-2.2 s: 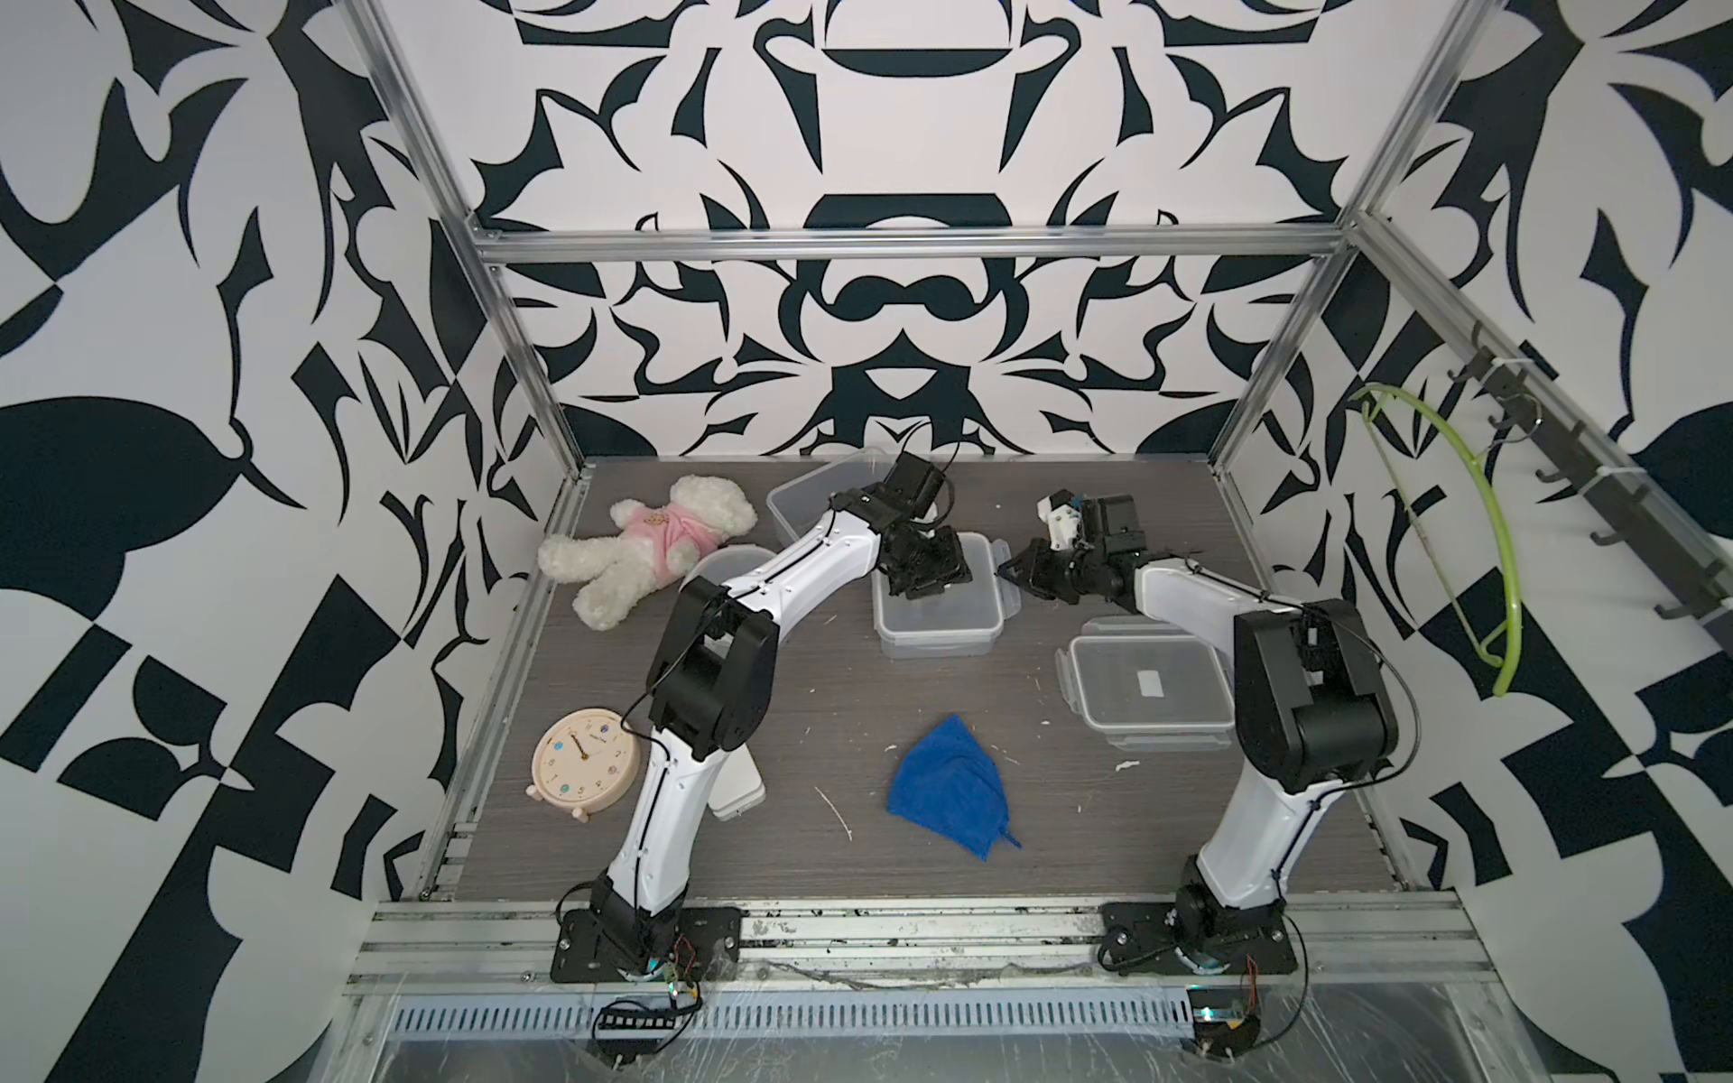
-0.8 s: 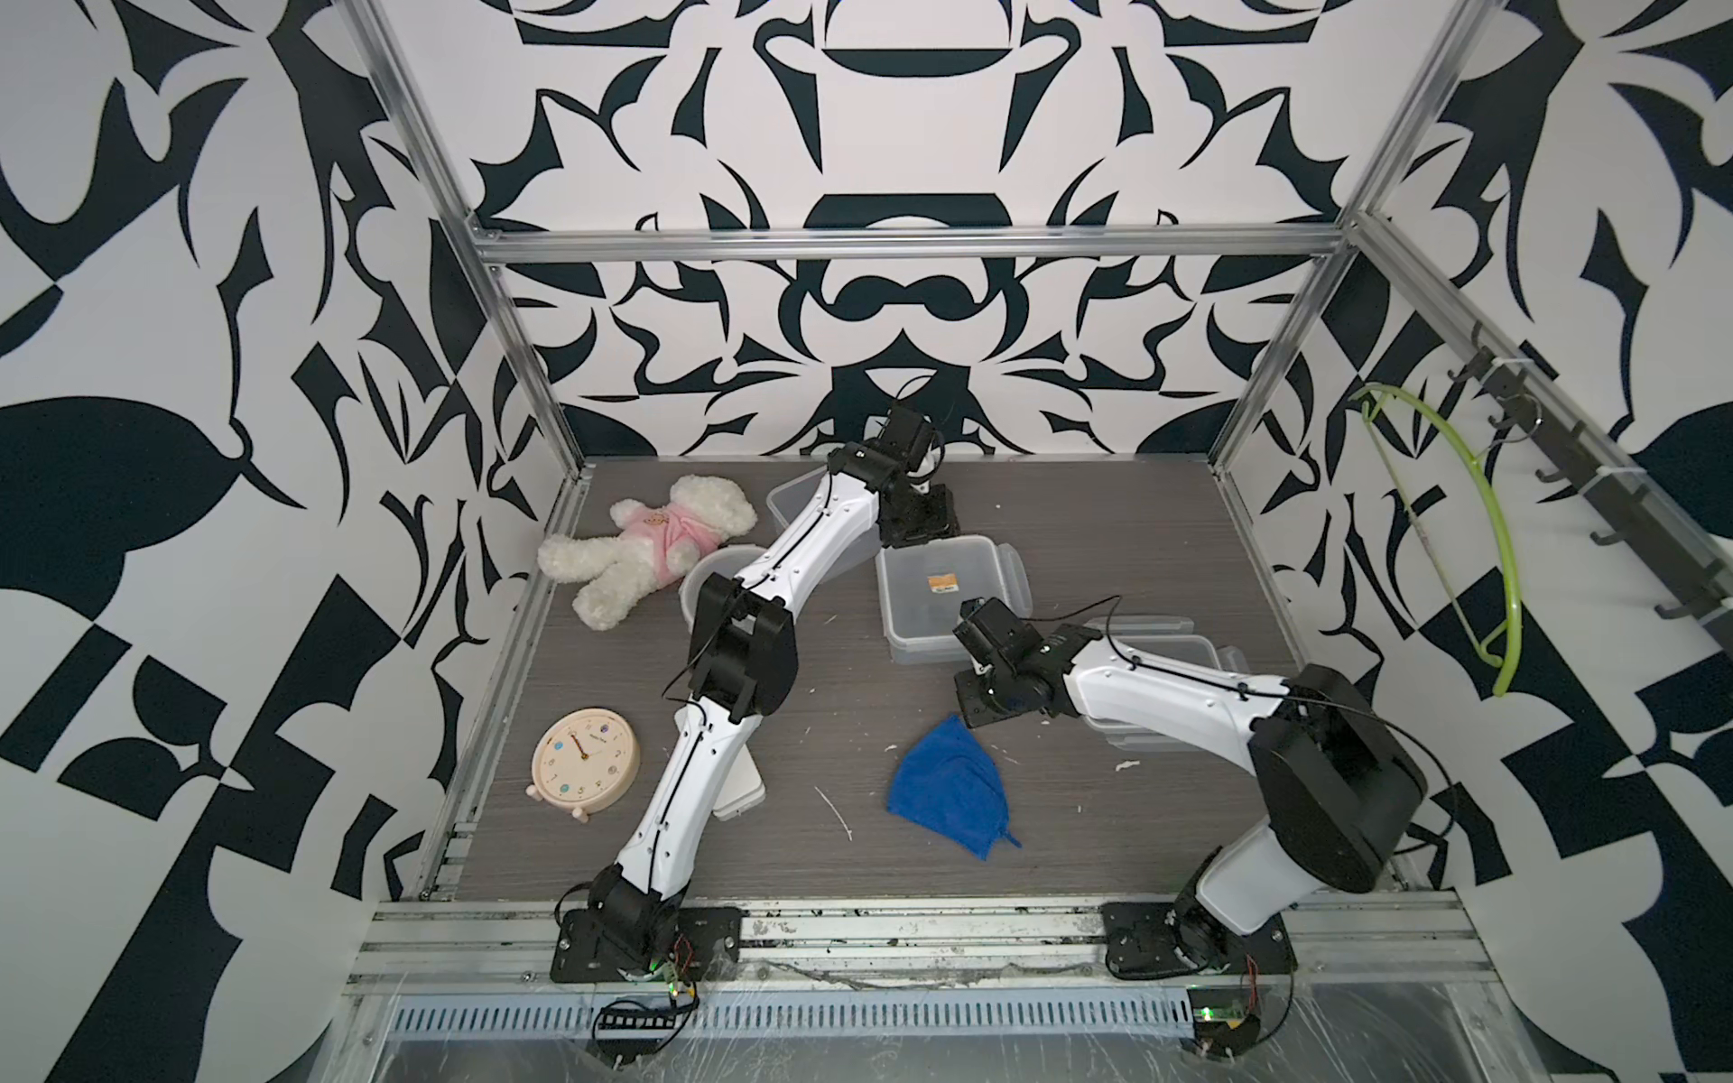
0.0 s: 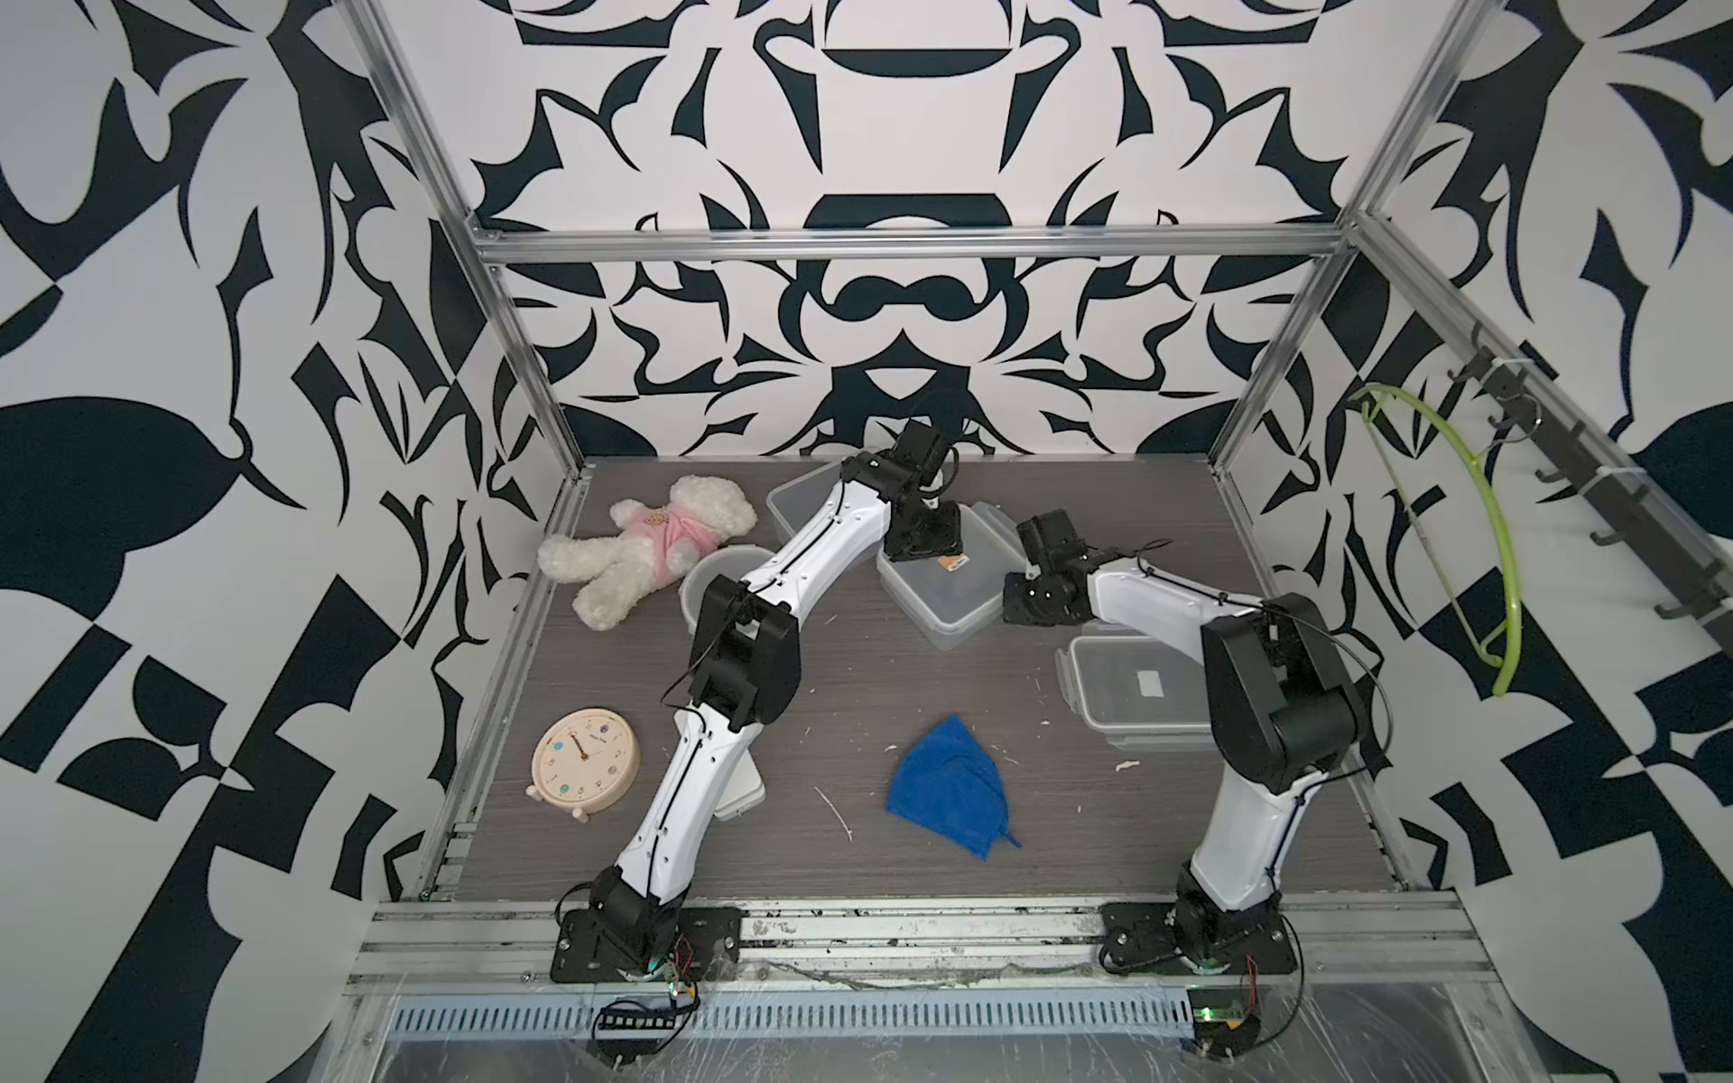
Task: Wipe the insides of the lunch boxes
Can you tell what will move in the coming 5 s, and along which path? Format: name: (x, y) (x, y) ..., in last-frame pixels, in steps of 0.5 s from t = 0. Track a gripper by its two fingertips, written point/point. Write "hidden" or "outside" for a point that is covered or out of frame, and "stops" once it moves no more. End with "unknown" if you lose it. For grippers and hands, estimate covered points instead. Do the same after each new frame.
clear square lunch box: (953, 577) (953, 571) (953, 569) (953, 566) (975, 570) (993, 580) (993, 581) (988, 580) (982, 579) stops
clear lid with orange sticker: (956, 563) (954, 557) (953, 555) (953, 553) (977, 557) (996, 566) (995, 568) (989, 567) (982, 566) stops
robot's left gripper: (931, 552)/(961, 549) (920, 535)/(953, 532) (887, 545)/(920, 543) (869, 534)/(903, 532) (901, 555)/(935, 550) (919, 574)/(955, 569) (969, 564)/(1002, 556) (978, 577)/(1009, 568) (995, 570)/(1023, 562) stops
robot's right gripper: (1021, 607)/(1024, 608) (1027, 588)/(1038, 590) (1016, 571)/(1030, 575) (1011, 556)/(1026, 560) (1028, 553)/(1047, 561) (1053, 559)/(1071, 578) (1037, 567)/(1044, 587) (1039, 558)/(1038, 573) (1038, 563)/(1042, 576) (1037, 563)/(1054, 571) (1042, 560)/(1063, 568)

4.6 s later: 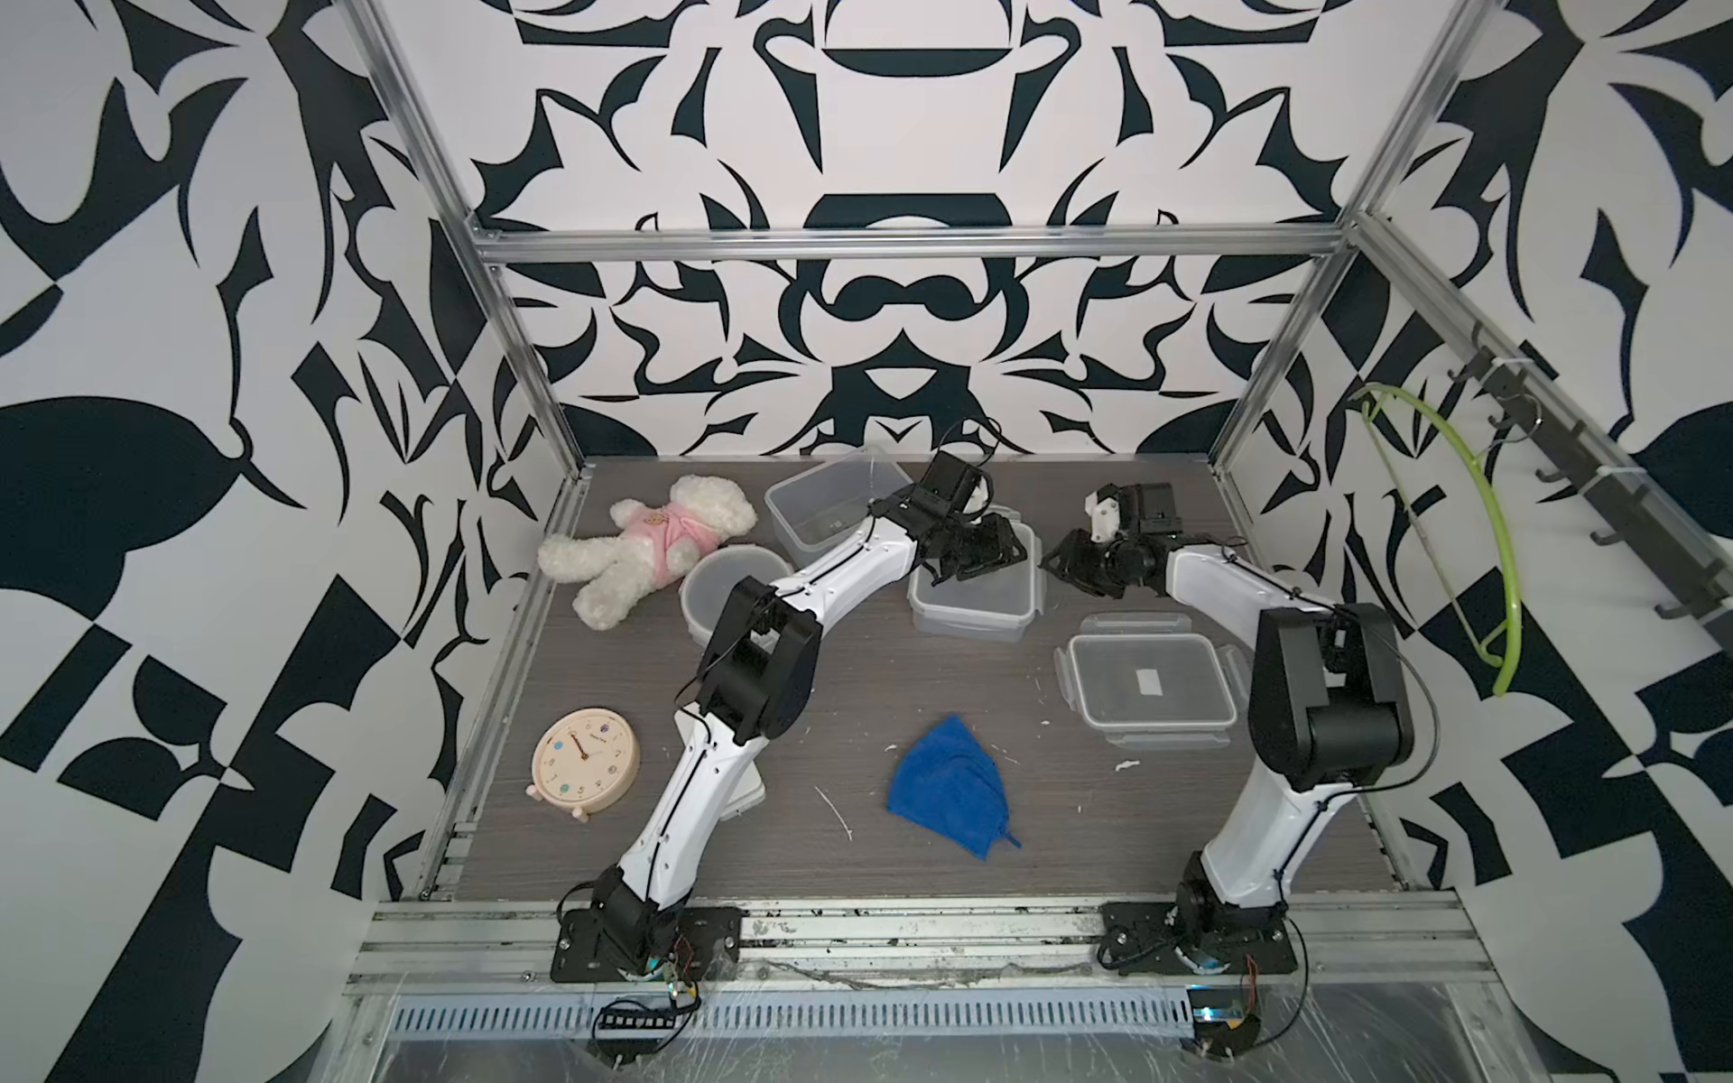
clear square lunch box: (975, 577) (975, 577) (973, 574) (1007, 578) (1015, 579) (1015, 579) (1015, 579) (1015, 579) (1015, 579) (1015, 579) (992, 581)
clear lid with orange sticker: (975, 566) (975, 566) (973, 564) (1009, 567) (1018, 569) (1018, 569) (1018, 569) (1018, 569) (1018, 569) (1018, 569) (993, 570)
robot's left gripper: (998, 568)/(1024, 559) (986, 566)/(1014, 558) (897, 545)/(926, 533) (937, 584)/(965, 573) (936, 585)/(959, 570) (953, 573)/(967, 556) (954, 570)/(963, 556) (947, 561)/(952, 557) (918, 593)/(931, 586) (960, 493)/(985, 483) (950, 527)/(980, 518)
robot's right gripper: (1041, 564)/(1058, 572) (1044, 559)/(1061, 565) (992, 588)/(1011, 589) (1004, 550)/(1017, 550) (1004, 569)/(1010, 569) (1003, 569)/(1008, 569) (996, 563)/(1000, 563) (993, 559)/(996, 560) (987, 562)/(993, 563) (1096, 565)/(1118, 570) (1070, 551)/(1087, 557)

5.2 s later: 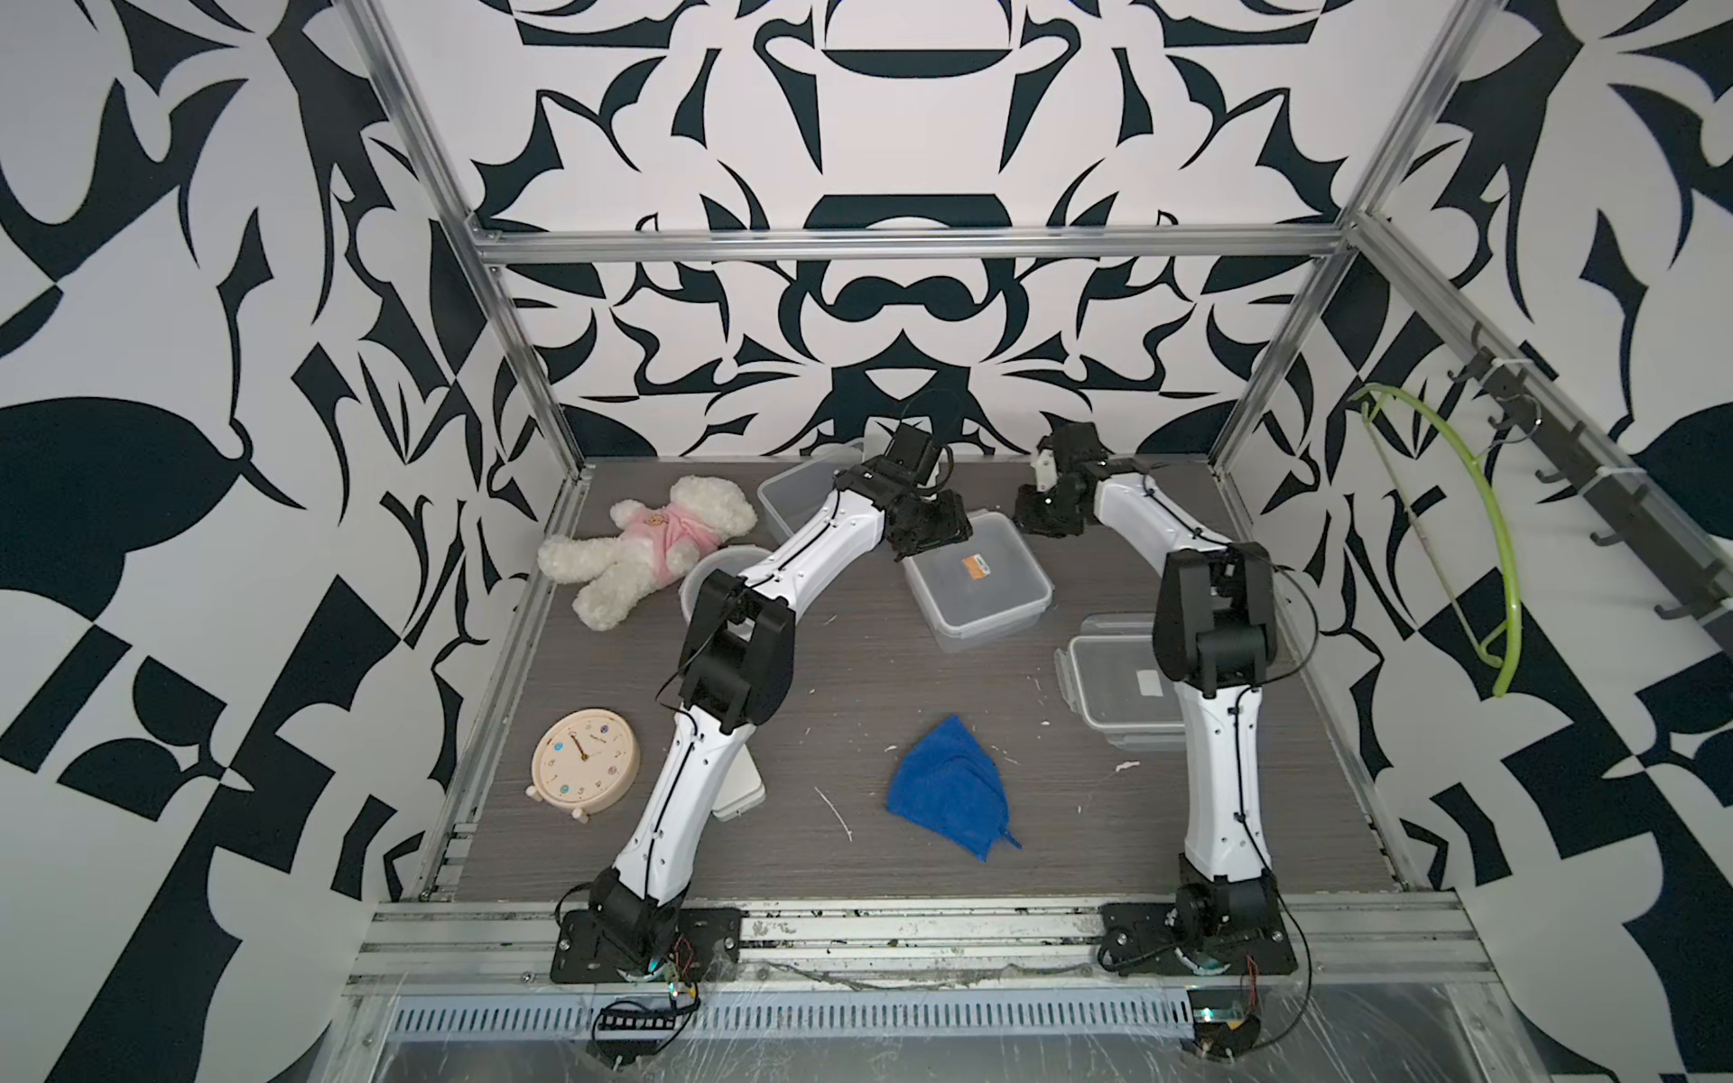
clear square lunch box: (978, 582) (915, 620) (915, 620) (915, 604) (915, 584) (912, 582) stops
clear lid with orange sticker: (978, 571) (915, 612) (915, 612) (915, 593) (915, 571) (912, 571) stops
robot's left gripper: (941, 540)/(972, 531) (923, 542)/(957, 533) (905, 573)/(938, 564) (903, 586)/(935, 575) (909, 586)/(940, 575) (917, 554)/(946, 542) (922, 551)/(949, 539) (929, 551)/(954, 538) (931, 552)/(955, 539) (902, 557)/(932, 545) (818, 588)/(851, 577)
robot's right gripper: (1010, 522)/(1026, 524) (962, 540)/(979, 540) (991, 622)/(1023, 632) (945, 647)/(975, 662) (962, 572)/(974, 590) (969, 551)/(973, 570) (965, 562)/(965, 575) (967, 563)/(968, 574) (978, 582)/(981, 583) (975, 577)/(980, 578) (963, 575)/(971, 574)

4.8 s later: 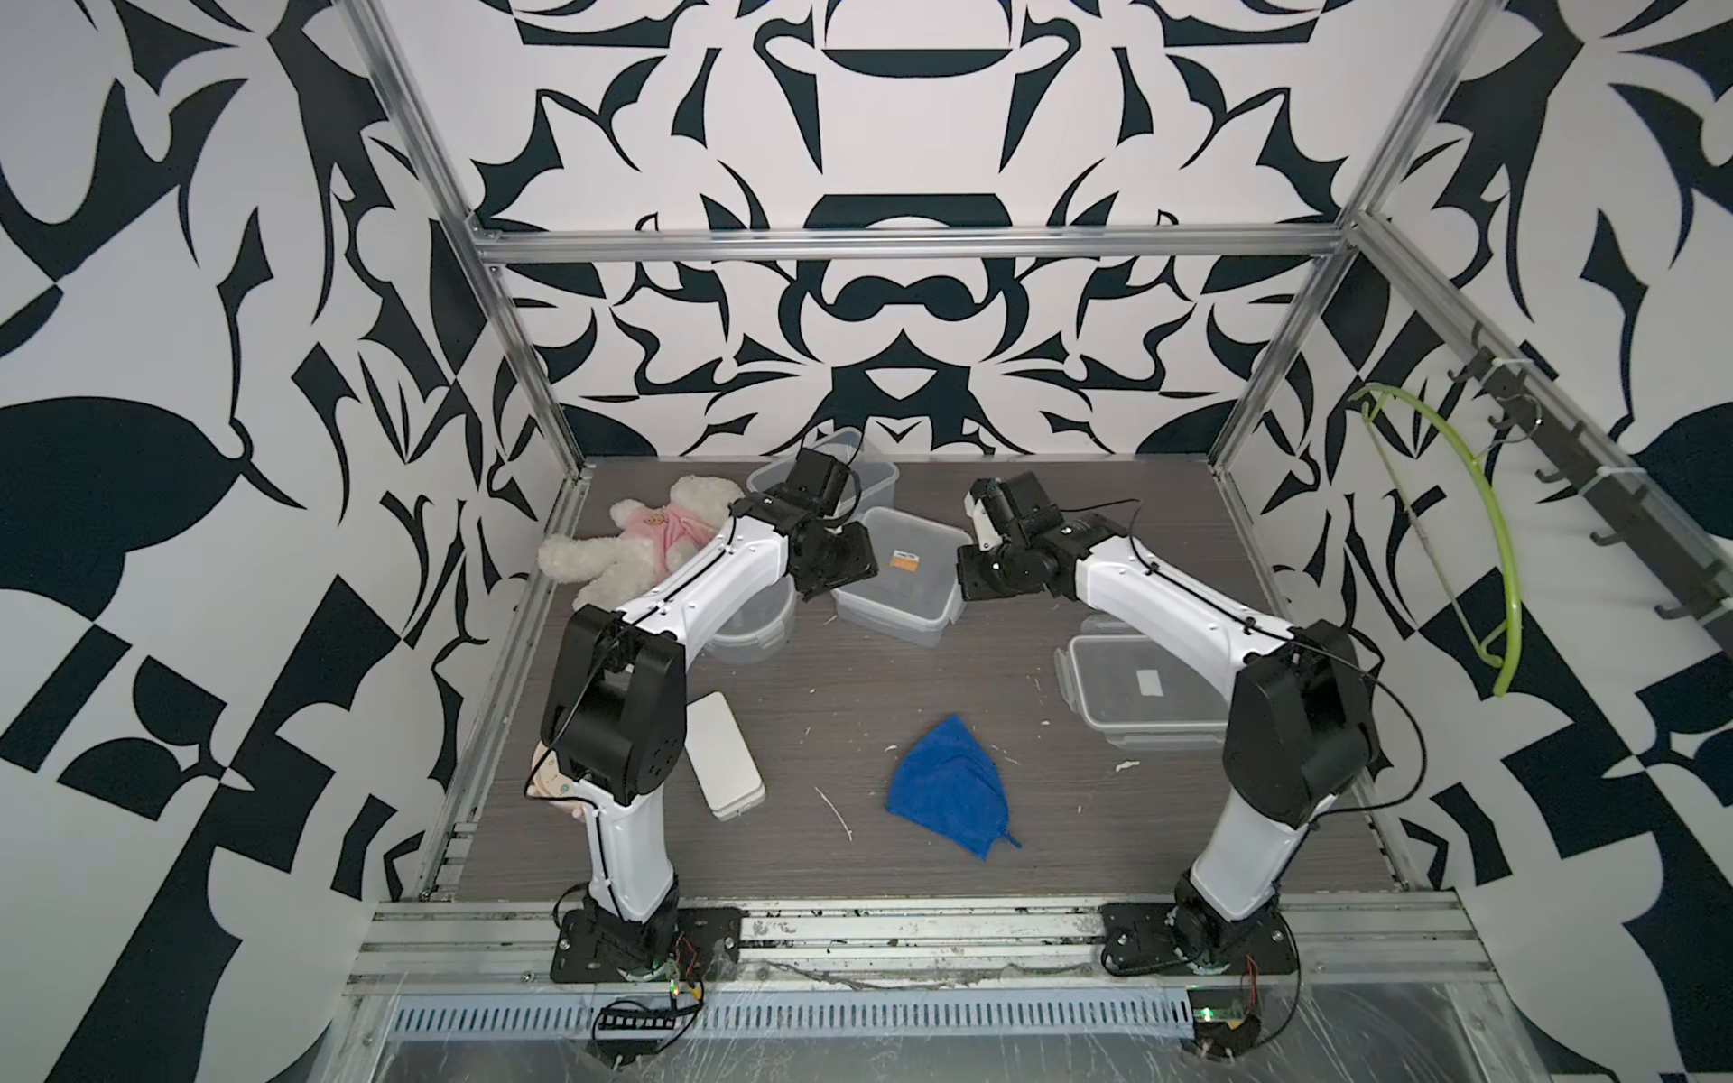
clear square lunch box: (902, 577) (902, 577) (1007, 566) (1023, 566) (1015, 570) (969, 602) (959, 609) stops
clear lid with orange sticker: (902, 566) (902, 566) (1010, 552) (1026, 555) (1018, 559) (972, 589) (961, 598) (955, 598) stops
robot's left gripper: (841, 577)/(874, 566) (822, 589)/(855, 578) (951, 596)/(984, 590) (959, 509)/(994, 499) (919, 547)/(952, 537) (920, 532)/(953, 520) (952, 564)/(984, 554) (949, 582)/(980, 573) (957, 578)/(987, 568) (965, 573)/(993, 562) (969, 572)/(996, 561)
robot's right gripper: (966, 577)/(973, 577) (968, 571)/(976, 570) (1035, 564)/(1050, 564) (1092, 553)/(1114, 555) (1058, 502)/(1076, 503) (952, 524)/(971, 521) (1040, 565)/(1074, 573) (1013, 585)/(1034, 609) (1006, 597)/(1011, 617) (1008, 594)/(1009, 605) (1010, 592)/(1025, 601)

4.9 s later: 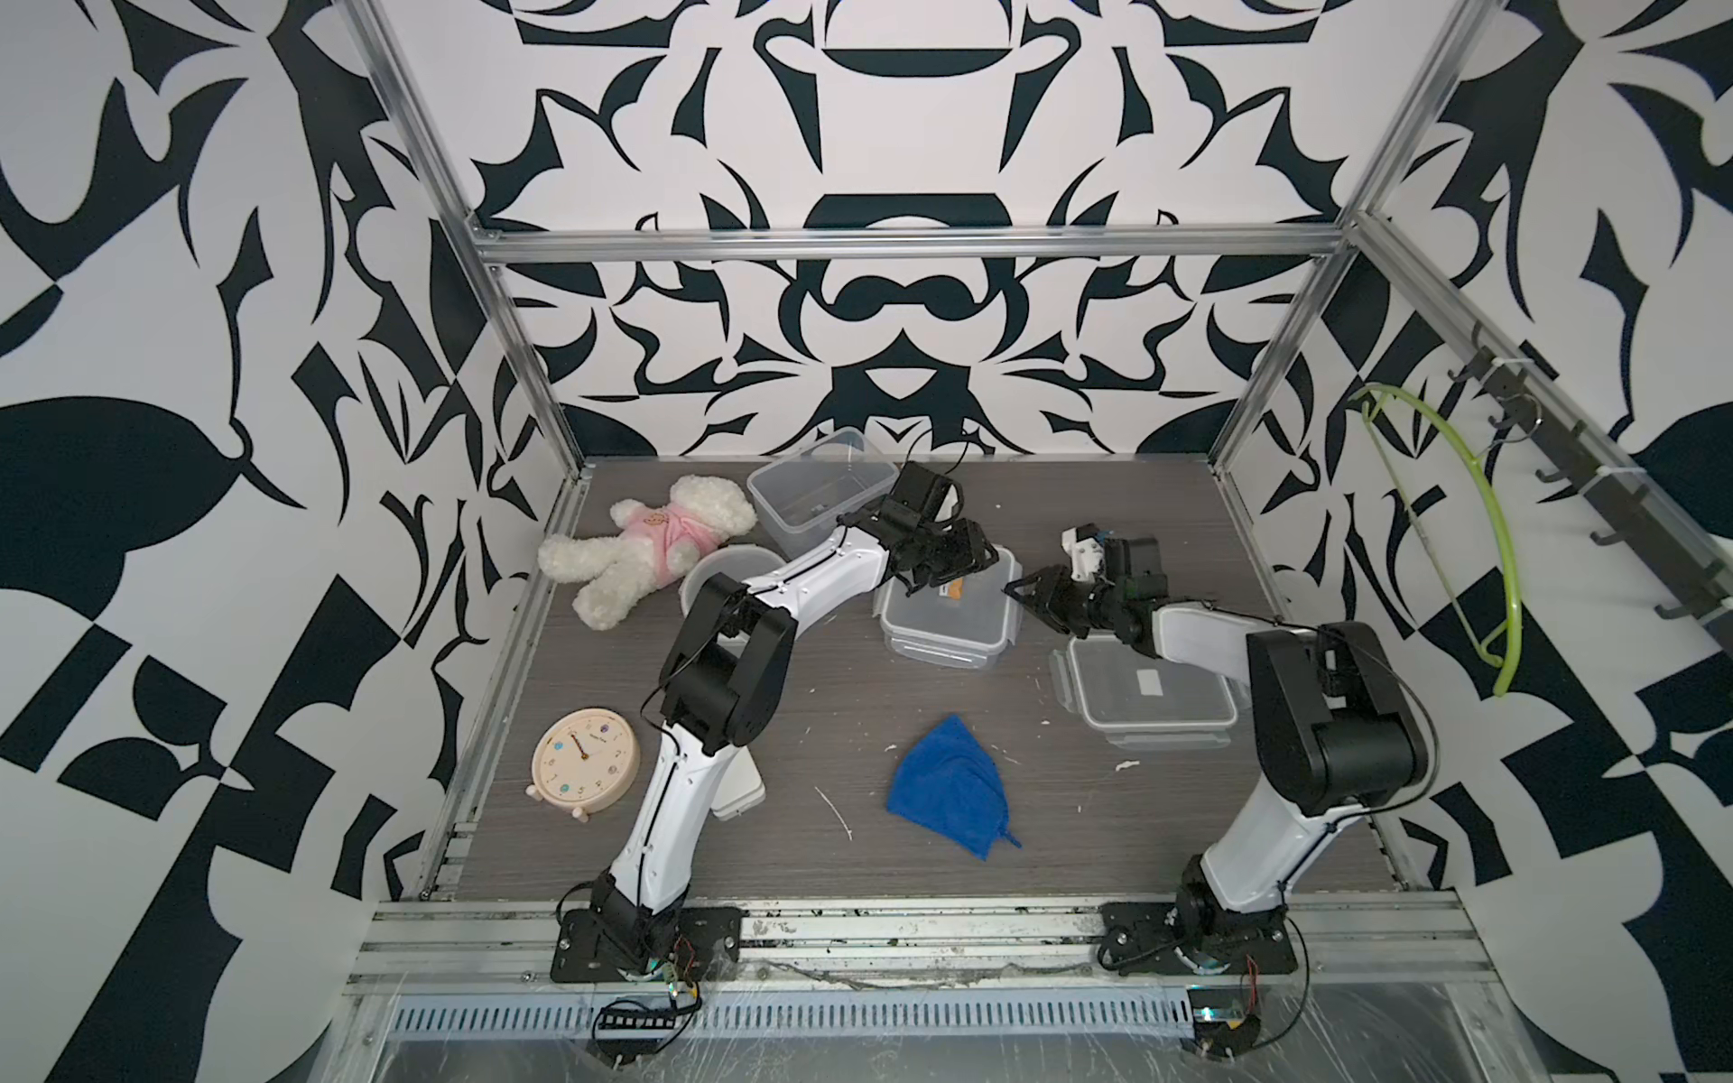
clear square lunch box: (948, 606) (944, 604) (942, 604) (940, 606) (936, 618) (938, 630) (994, 623) stops
clear lid with orange sticker: (948, 596) (944, 596) (942, 596) (942, 596) (937, 603) (929, 599) (941, 532) (1003, 444) (1030, 477) (1064, 506) (1098, 535)
robot's left gripper: (969, 572)/(996, 562) (970, 570)/(997, 560) (970, 571)/(997, 560) (973, 570)/(1000, 560) (974, 570)/(1001, 560) (941, 541)/(975, 530) (869, 504)/(906, 487) (846, 538)/(882, 520) (849, 549)/(881, 531) stops
robot's right gripper: (1008, 592)/(1020, 601) (1010, 605)/(1046, 618) (990, 598)/(1018, 616) (995, 589)/(1004, 600) (1006, 591)/(1008, 594) (978, 562)/(982, 563) (918, 497)/(921, 498) (1017, 423)/(1023, 421) (1055, 480)/(1060, 477) (1054, 529)/(1059, 528) (1044, 529)/(1097, 523)

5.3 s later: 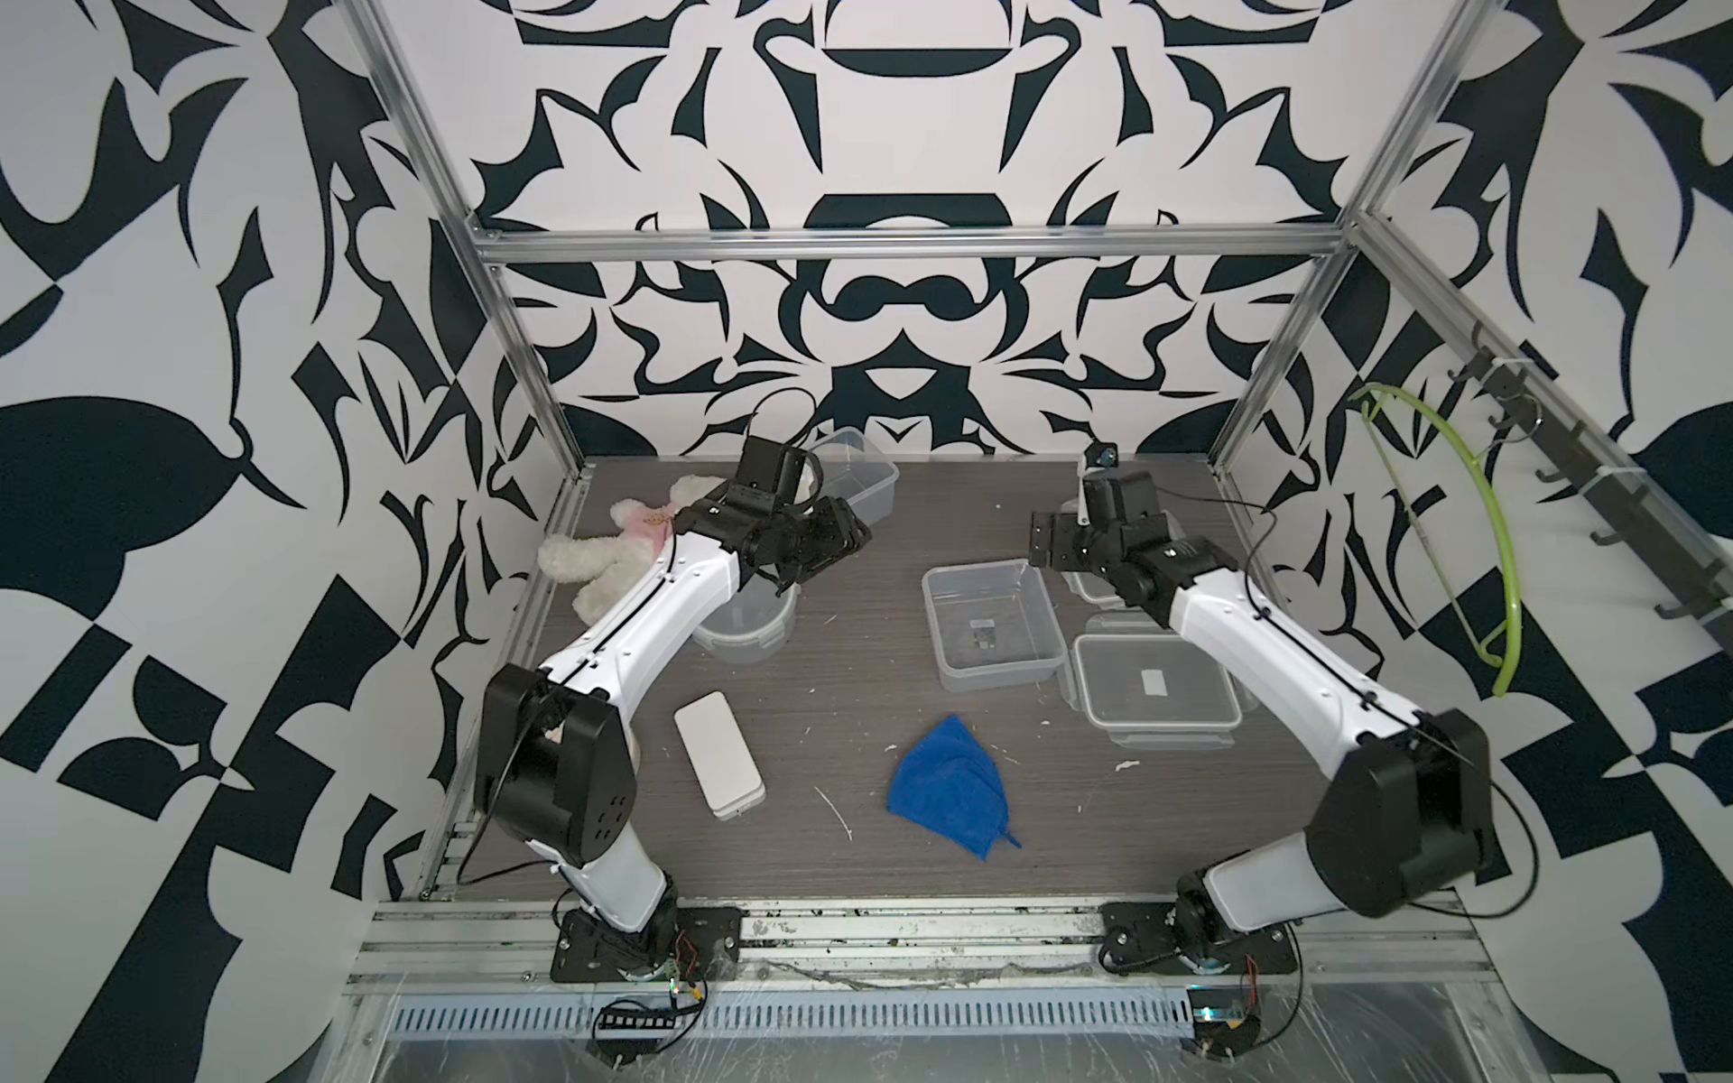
blue cloth: (950, 788) (950, 788) (949, 790) (946, 796) (987, 687) (989, 619) (953, 623) (953, 601) (962, 590) (979, 585) (1019, 590)
robot's left gripper: (835, 554)/(867, 534) (829, 573)/(863, 553) (827, 581)/(861, 562) (828, 583)/(862, 564) (851, 598)/(884, 581) (907, 607)/(935, 595) (919, 610)/(935, 604) (915, 603)/(920, 602) (908, 600)/(913, 599) (913, 607)/(918, 606) (918, 610)/(924, 609)
robot's right gripper: (1037, 529)/(1110, 531) (980, 579)/(1012, 578) (923, 769)/(961, 737) (938, 803)/(970, 778) (965, 707)/(970, 703) (991, 595)/(997, 593) (937, 603)/(941, 603) (949, 575)/(954, 574) (942, 574)/(947, 573) (974, 563)/(979, 564) (1008, 560)/(1014, 561)

